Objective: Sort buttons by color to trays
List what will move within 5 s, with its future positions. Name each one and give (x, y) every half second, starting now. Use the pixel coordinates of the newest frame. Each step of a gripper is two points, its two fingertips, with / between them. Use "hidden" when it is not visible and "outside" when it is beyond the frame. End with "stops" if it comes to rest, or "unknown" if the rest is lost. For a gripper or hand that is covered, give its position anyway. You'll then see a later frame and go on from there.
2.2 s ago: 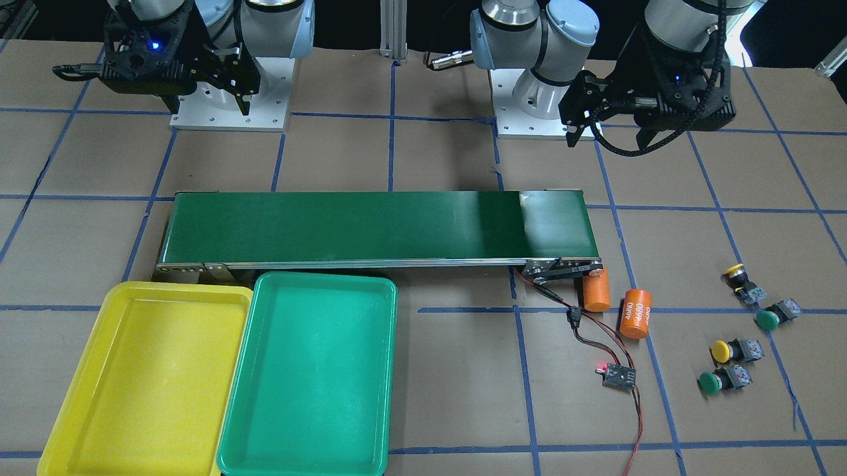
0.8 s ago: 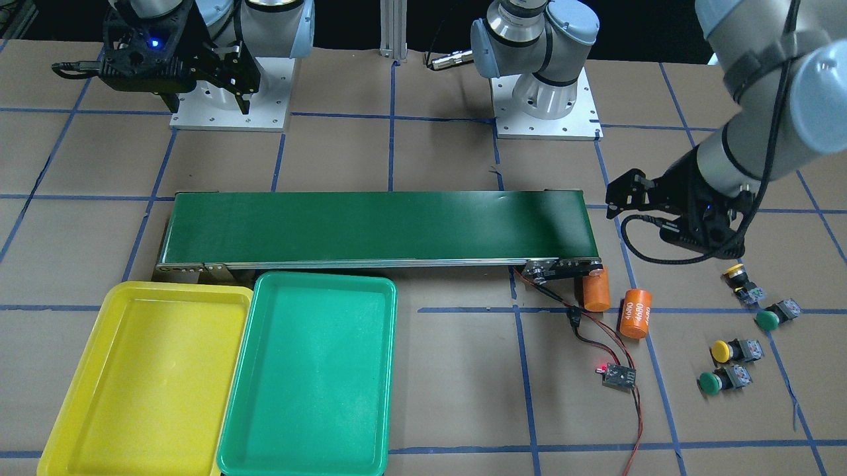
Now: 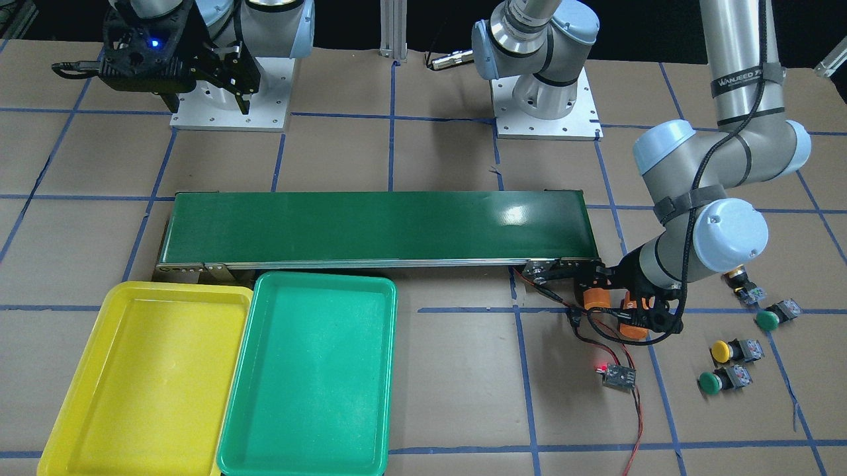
plain orange cylinder: (596, 290) (598, 291) (596, 283) (587, 257) (578, 230) (567, 213) (552, 220) (541, 220) (532, 217) (523, 216) (514, 216)
orange cylinder with white 4680 print: (635, 313) (635, 315) (641, 318) (656, 322) (672, 327) (686, 332) (698, 337) stops
robot's left gripper: (626, 294)/(580, 285) (613, 297)/(570, 289) (616, 295)/(589, 289) (641, 300)/(617, 294) (633, 248)/(611, 232) (574, 215)/(561, 194) (554, 232)/(544, 211) (568, 236)/(546, 197) (654, 277)/(620, 235) (722, 338)/(675, 307) (706, 344)/(660, 326)

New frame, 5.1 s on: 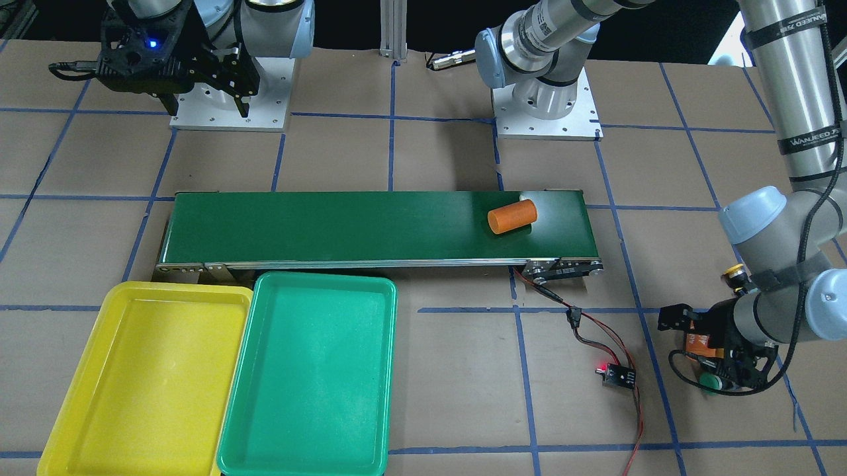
plain orange cylinder: (512, 216) (503, 216) (493, 217) (482, 217) (473, 217) (463, 217) (453, 217) (443, 217) (433, 217) (423, 217) (412, 218)
orange cylinder with white 4680 print: (701, 337) (705, 338) (705, 338) (697, 334) (688, 325) (679, 316) (663, 302) (615, 269) (567, 236) (539, 218) (536, 221)
yellow push button: (738, 350) (740, 350) (740, 350) (738, 346) (738, 338) (738, 329) (738, 322) stops
robot's left gripper: (705, 343)/(660, 326) (723, 342)/(676, 326) (721, 347)/(675, 329) (704, 339)/(659, 321) (699, 335)/(655, 318) (687, 331)/(658, 320) (670, 293)/(648, 277) (596, 213)/(581, 190) (552, 224)/(542, 201) (551, 226)/(544, 203) (565, 234)/(549, 192)

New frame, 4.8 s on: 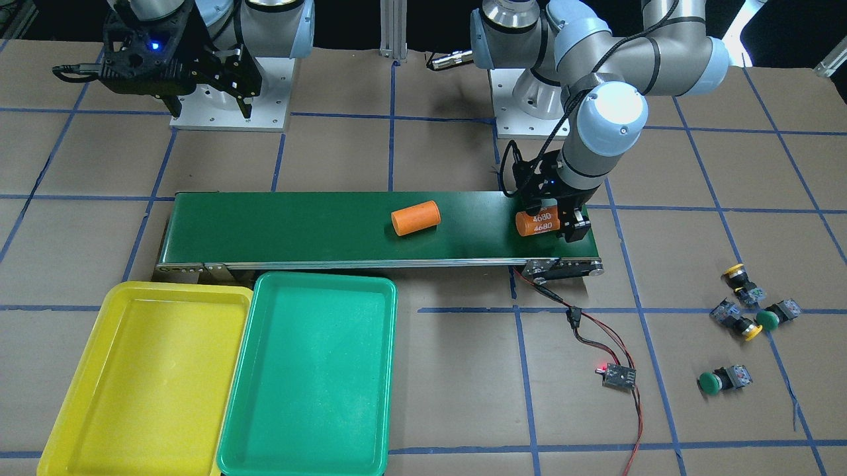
plain orange cylinder: (416, 218) (405, 218) (395, 218) (385, 218) (375, 218) (365, 218) (356, 218) (346, 218) (336, 218) (327, 218) (316, 218)
orange cylinder with white 4680 print: (539, 221) (531, 222) (522, 222) (512, 222) (502, 222) (492, 222) (483, 222) (474, 222) (465, 223) (455, 223) (446, 223)
green push button: (724, 379) (724, 379) (724, 379) (724, 379) (724, 379) (711, 359) (687, 322) (664, 285) (596, 233) (559, 218) (539, 222)
robot's left gripper: (558, 231)/(545, 196) (616, 244)/(592, 200) (720, 330)/(691, 281) (752, 383)/(727, 334) (742, 395)/(719, 346) (729, 400)/(710, 356) (722, 372)/(709, 350) (680, 293)/(659, 280) (594, 223)/(572, 219) (552, 221)/(532, 219) (564, 222)/(527, 219)

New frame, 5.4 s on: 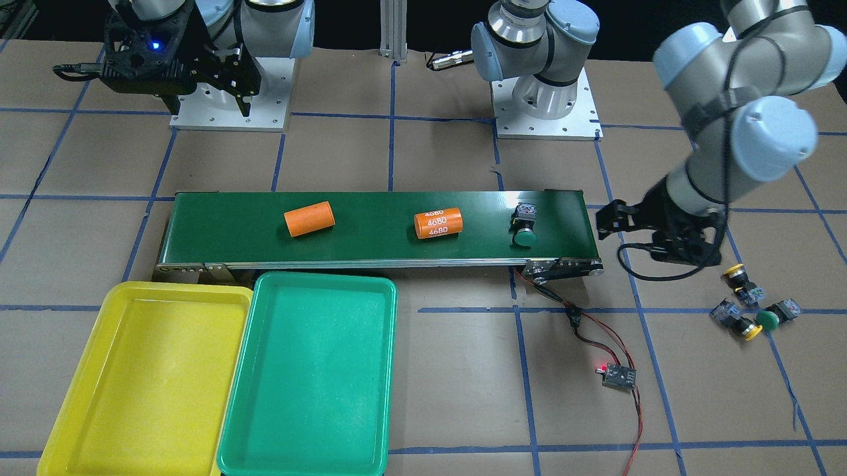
plain orange cylinder: (308, 218) (299, 218) (289, 218) (280, 218) (270, 218) (261, 218) (251, 220) (242, 221) (233, 223) (224, 224) (214, 225)
orange cylinder with white 4680 print: (438, 223) (429, 223) (419, 223) (410, 223) (401, 223) (392, 223) (382, 223) (373, 223) (364, 223) (355, 223) (345, 223)
green push button: (524, 225) (515, 225) (505, 225) (496, 225) (488, 225) (479, 225) (470, 225) (461, 225) (452, 225) (443, 225) (434, 225)
yellow push button: (736, 320) (736, 320) (736, 320) (734, 320) (732, 321) (727, 316) (703, 293) (615, 243) (545, 207) (529, 211) (517, 212)
robot's left gripper: (648, 241)/(600, 235) (770, 301)/(719, 289) (780, 340)/(732, 333) (755, 329)/(711, 325) (747, 323)/(707, 321) (727, 317)/(712, 316) (698, 292)/(682, 292) (601, 227)/(585, 227) (544, 202)/(529, 203) (540, 208)/(521, 209) (602, 225)/(556, 227)
robot's right gripper: (246, 112)/(182, 110) (245, 110)/(181, 108) (245, 110)/(181, 107) (246, 110)/(182, 108) (248, 109)/(185, 107) (250, 110)/(188, 107) (251, 109)/(188, 107) (251, 109)/(189, 107) (250, 111)/(188, 109) (250, 117)/(186, 116) (243, 128)/(177, 127)

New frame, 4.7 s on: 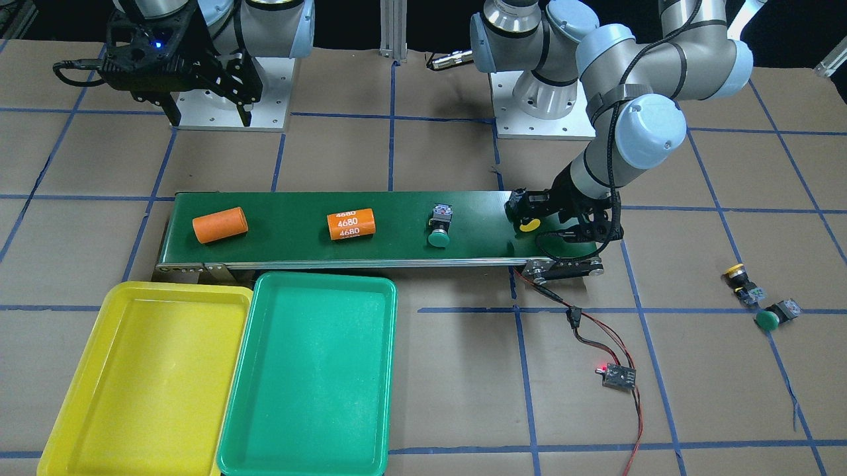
plain orange cylinder: (220, 225) (209, 225) (199, 225) (188, 225) (178, 225) (158, 234) (131, 251) (106, 267) stops
orange cylinder with white 4680 print: (351, 223) (341, 223) (331, 224) (320, 225) (310, 225) (300, 225) (291, 225) (281, 225) (271, 225) (261, 225) (251, 225)
green push button: (439, 225) (430, 226) (420, 226) (411, 226) (401, 226) (392, 226) (383, 226) (374, 226) (363, 226) (352, 226) (343, 226)
yellow push button: (523, 213) (513, 212) (504, 212) (495, 212) (486, 212) (477, 212) (468, 212) (460, 212) (450, 212) (441, 213) (431, 213)
yellow push button: (742, 283) (742, 285) (742, 286) (742, 285) (742, 285) (709, 272) (649, 250) (592, 230) (565, 226) (538, 221) (527, 221)
robot's left gripper: (556, 218)/(526, 219) (643, 232)/(599, 234) (734, 258)/(693, 259) (757, 281)/(717, 279) (757, 292)/(726, 290) (745, 293)/(725, 292) (701, 274)/(680, 274) (597, 238)/(575, 239) (563, 225)/(537, 226) (624, 246)/(575, 243) (757, 278)/(707, 264)
robot's right gripper: (247, 123)/(182, 121) (244, 130)/(178, 129) (247, 138)/(185, 136) (247, 139)/(186, 137) (247, 139)/(185, 137) (232, 143)/(169, 139) (234, 144)/(173, 140) (237, 146)/(177, 142) (241, 147)/(181, 143) (243, 147)/(184, 144) (246, 153)/(188, 150)

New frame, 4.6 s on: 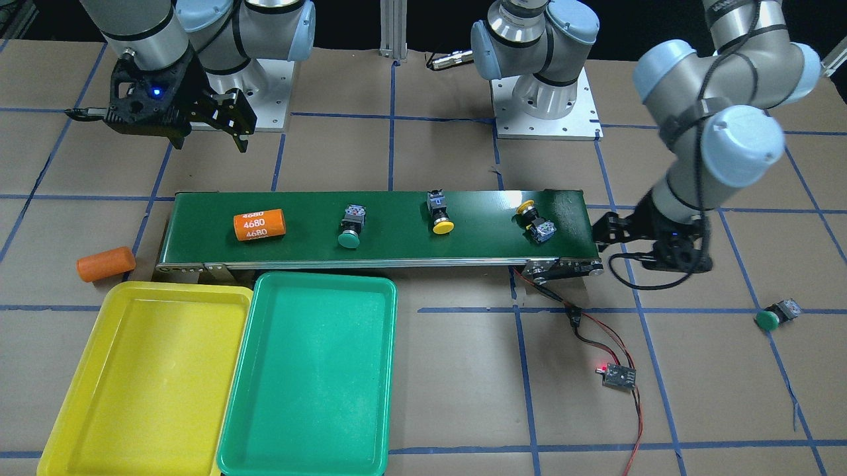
orange cylinder with white 4680 print: (259, 225) (249, 225) (239, 225) (229, 225) (218, 225) (207, 225) (196, 226) (185, 226) (170, 234) (152, 250) (134, 264)
green push button: (351, 226) (341, 226) (332, 226) (322, 226) (312, 226) (301, 226) (290, 227) (284, 229) (281, 248) (276, 283) (271, 317)
yellow push button: (439, 213) (430, 213) (420, 213) (411, 213) (401, 213) (391, 213) (381, 213) (370, 213) (360, 213) (350, 213) (340, 213)
yellow push button: (535, 221) (526, 221) (517, 221) (507, 221) (498, 221) (488, 221) (478, 221) (468, 221) (458, 221) (449, 222) (439, 222)
green push button: (777, 315) (777, 315) (777, 315) (771, 309) (763, 301) (735, 287) (661, 257) (590, 233) (550, 223) (537, 223) (524, 223)
robot's left gripper: (644, 250)/(595, 246) (771, 285)/(721, 268) (814, 327)/(770, 299) (801, 334)/(764, 303) (772, 321)/(755, 307) (735, 287)/(716, 277) (668, 255)/(647, 251) (579, 223)/(559, 224) (546, 212)/(527, 213) (561, 217)/(524, 221) (583, 187)/(526, 187)
robot's right gripper: (243, 147)/(184, 144) (247, 155)/(189, 151) (269, 167)/(215, 165) (294, 173)/(242, 173) (310, 181)/(260, 181) (317, 198)/(269, 196) (315, 207)/(276, 203) (306, 209)/(287, 206) (295, 221)/(275, 218) (287, 279)/(265, 277) (290, 301)/(268, 300)

